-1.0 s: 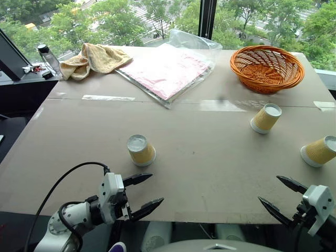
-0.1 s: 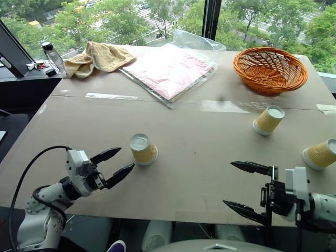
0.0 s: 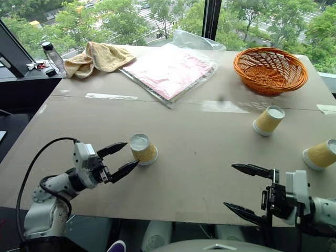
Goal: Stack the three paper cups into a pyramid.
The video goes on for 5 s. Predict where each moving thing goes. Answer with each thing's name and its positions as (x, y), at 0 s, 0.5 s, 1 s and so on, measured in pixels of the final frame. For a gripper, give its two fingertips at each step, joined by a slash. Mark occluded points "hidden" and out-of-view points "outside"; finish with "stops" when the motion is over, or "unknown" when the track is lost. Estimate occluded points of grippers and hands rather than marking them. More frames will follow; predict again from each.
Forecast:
yellow paper cup: (143, 150) (159, 144) (176, 138) (188, 133) stops
yellow paper cup: (321, 154) (320, 153) (319, 152) (318, 151) (318, 151) (318, 151) (247, 130) (218, 136) (213, 136) stops
yellow paper cup: (268, 121) (267, 120) (265, 119) (264, 119) (265, 119) (265, 119) (261, 117) (266, 118) stops
left gripper: (128, 142)/(140, 160) (150, 132)/(161, 150) (172, 122)/(182, 139) (186, 110)/(196, 127) (199, 127)/(201, 156) (200, 132)/(203, 162) (167, 111)/(177, 129) (138, 137)/(147, 158) (138, 143)/(147, 165) (143, 139)/(151, 163) (155, 135)/(162, 160)
right gripper: (231, 165)/(223, 202) (245, 162)/(231, 192) (260, 158)/(239, 183) (288, 144)/(258, 158) (333, 138)/(314, 141) (330, 138)/(316, 142) (264, 115)/(244, 127) (223, 121)/(211, 134) (219, 120)/(207, 135) (233, 113)/(215, 130) (274, 96)/(252, 105)

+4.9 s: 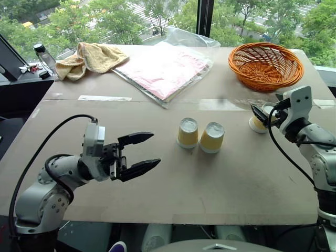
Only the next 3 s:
yellow paper cup: (264, 118) (264, 117) (226, 101) (210, 108) (203, 118) stops
left gripper: (154, 134)/(161, 160) (157, 135)/(163, 162) (133, 134)/(138, 158) (122, 139)/(127, 162) (118, 142)/(123, 164) (123, 137)/(128, 159) (128, 133)/(133, 153)
right gripper: (275, 94)/(250, 104) (272, 105)/(258, 110) (234, 81)/(219, 96) (214, 88)/(201, 105) (209, 99)/(198, 120) (237, 107)/(224, 128) (266, 115)/(250, 137)

